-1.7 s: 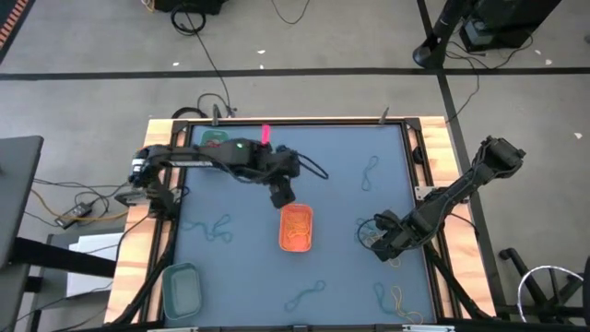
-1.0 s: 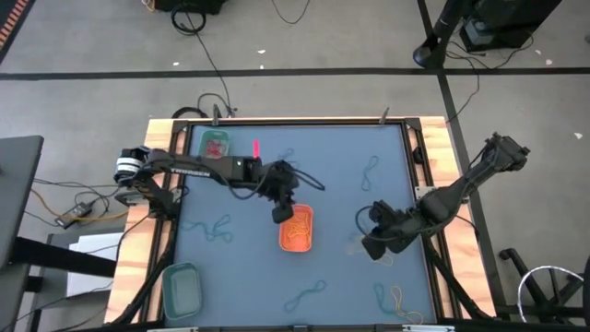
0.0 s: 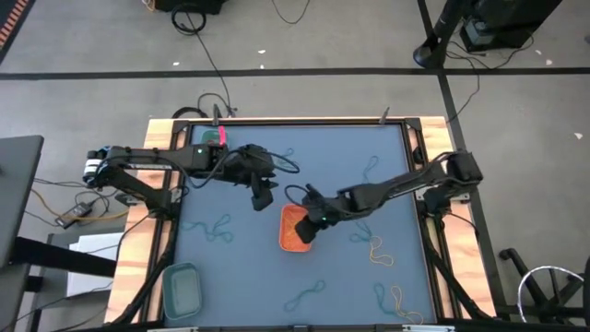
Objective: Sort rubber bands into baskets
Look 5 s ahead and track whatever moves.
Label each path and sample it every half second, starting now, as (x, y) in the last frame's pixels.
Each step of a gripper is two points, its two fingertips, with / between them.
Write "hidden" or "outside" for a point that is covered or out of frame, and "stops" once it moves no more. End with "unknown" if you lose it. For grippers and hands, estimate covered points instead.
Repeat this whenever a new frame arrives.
yellow rubber band: (380, 252) (380, 252) (380, 252) (380, 252) (380, 252) hidden (327, 225) (319, 225) (310, 224) (299, 226) (293, 227)
robot's left gripper: (275, 176)/(278, 184) (270, 180)/(273, 189) (275, 193)/(277, 201) (279, 194)/(281, 202) (281, 198)/(281, 201) (297, 199)/(297, 203) (310, 194)/(309, 208) (316, 207)/(313, 220) (314, 213)/(314, 213) (299, 219)/(299, 219) (289, 219)/(289, 219)
robot's right gripper: (300, 227)/(303, 225) (309, 225)/(319, 219) (364, 248)/(375, 239) (365, 259)/(375, 254) (373, 254)/(374, 254) (342, 240)/(342, 240) (322, 215)/(322, 215) (311, 211)/(311, 211) (310, 217)/(310, 217) (312, 215)/(313, 213) (318, 213)/(323, 205)

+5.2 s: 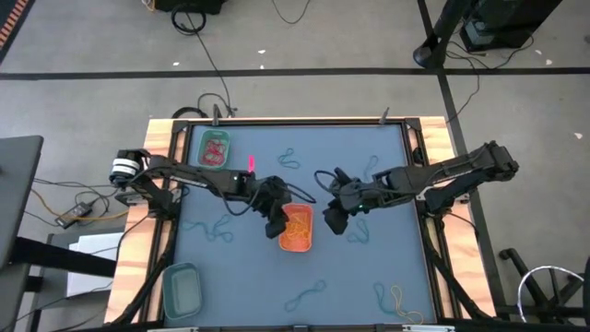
yellow rubber band: (405, 306) (405, 306) (405, 306) (405, 306) (405, 306) (405, 306) (405, 306) (405, 306) (405, 306) (396, 298) (388, 290)
green rubber band: (360, 231) hidden hidden hidden hidden hidden hidden hidden (367, 243) stops
robot's left gripper: (289, 219)/(289, 220) (287, 212)/(290, 221) (285, 194)/(288, 201) (288, 198)/(291, 205) (290, 196)/(292, 204) (299, 191)/(301, 200) stops
robot's right gripper: (323, 214)/(328, 206) (342, 229)/(348, 221) (355, 239)/(360, 232) (359, 245)/(362, 238) (361, 240)/(361, 239) (335, 230)/(335, 230) (371, 242)/(371, 242) (382, 273)/(391, 267) (395, 296)/(401, 289) (401, 292)/(403, 290) (383, 281)/(383, 281)

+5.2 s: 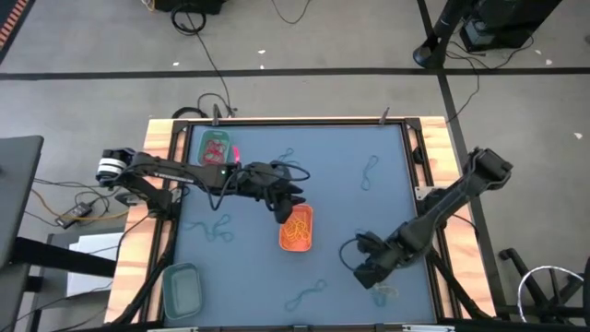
yellow rubber band: (384, 287) (362, 263) (339, 239) (320, 220) (317, 220) hidden hidden hidden (296, 231) stops
robot's left gripper: (303, 192)/(305, 200) (311, 202)/(313, 210) (317, 207)/(318, 217) (324, 204)/(326, 215) (324, 213)/(324, 213) (290, 209)/(290, 209) (249, 221)/(249, 221) (251, 225)/(251, 225) (284, 223)/(284, 223) (299, 224)/(299, 224) (300, 222)/(300, 222)
robot's right gripper: (370, 272)/(370, 272) (345, 238)/(345, 238) (331, 213)/(331, 213) (323, 205)/(323, 205) (320, 204)/(320, 203) (326, 206)/(331, 200) (333, 212)/(338, 206) (330, 214)/(335, 208) (332, 233)/(331, 227) (327, 228)/(327, 222) (324, 235)/(327, 230)

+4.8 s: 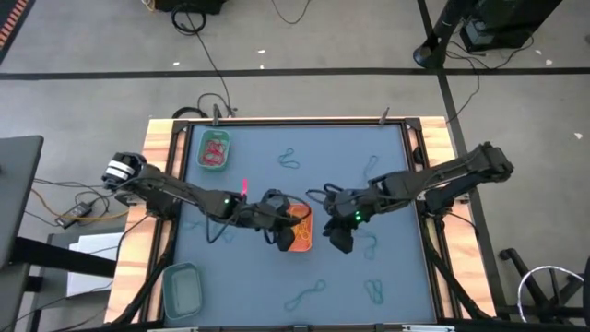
green rubber band: (370, 172) (370, 172) hidden hidden hidden hidden (332, 198) (325, 208) (321, 215) stops
robot's left gripper: (301, 221)/(301, 221) (296, 222)/(297, 223) (299, 210)/(307, 220) (302, 206)/(309, 216) (290, 191)/(296, 203) (276, 190)/(280, 201) (294, 187)/(299, 196) (313, 190)/(316, 201) (328, 204)/(328, 215) stops
robot's right gripper: (324, 235)/(325, 229) (330, 232)/(333, 226) (354, 194)/(360, 190) (362, 186)/(367, 183) (365, 182)/(371, 180) (365, 185)/(365, 185) (333, 187)/(333, 187) (320, 199)/(320, 199) stops

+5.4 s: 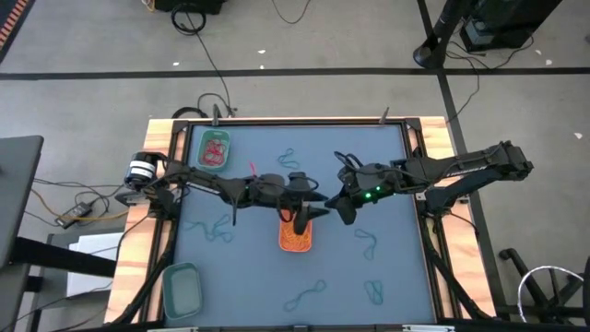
green rubber band: (326, 216) (326, 215) (305, 209) hidden hidden hidden hidden hidden (183, 284) stops
robot's left gripper: (328, 200)/(329, 212) (329, 199)/(330, 205) (318, 196)/(318, 196) (253, 217)/(253, 217) (189, 258)/(189, 258) (174, 285)/(174, 285) (174, 304)/(174, 304) (189, 292)/(189, 292) (180, 287)/(180, 287) (181, 283)/(182, 285) (175, 264)/(183, 277)
robot's right gripper: (325, 206)/(325, 206) (325, 206)/(325, 206) (320, 207)/(321, 205) (327, 208)/(332, 202) (334, 216)/(340, 209) (334, 216)/(340, 210) (322, 221)/(327, 215) (310, 232)/(314, 224) (297, 231)/(300, 222) (295, 229)/(298, 219) (299, 238)/(301, 229)

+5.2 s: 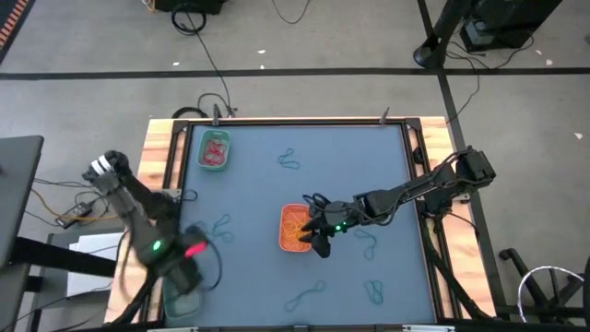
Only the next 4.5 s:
green rubber band: (198, 230) hidden hidden hidden hidden (192, 273) (192, 283) stops
robot's left gripper: (181, 248)/(188, 263) (199, 227)/(200, 241) (208, 228)/(206, 241) (206, 234)/(205, 240) (209, 236)/(209, 236) (192, 271)/(192, 271) (185, 283)/(186, 287) (197, 249)/(203, 259) (213, 232)/(214, 242) (222, 228)/(222, 239)
robot's right gripper: (299, 240)/(302, 230) (302, 242)/(306, 234) (307, 242)/(312, 234) (307, 241)/(312, 234) (306, 238)/(310, 230) (306, 235)/(309, 227) (308, 239)/(310, 230) (312, 243)/(315, 235) stops

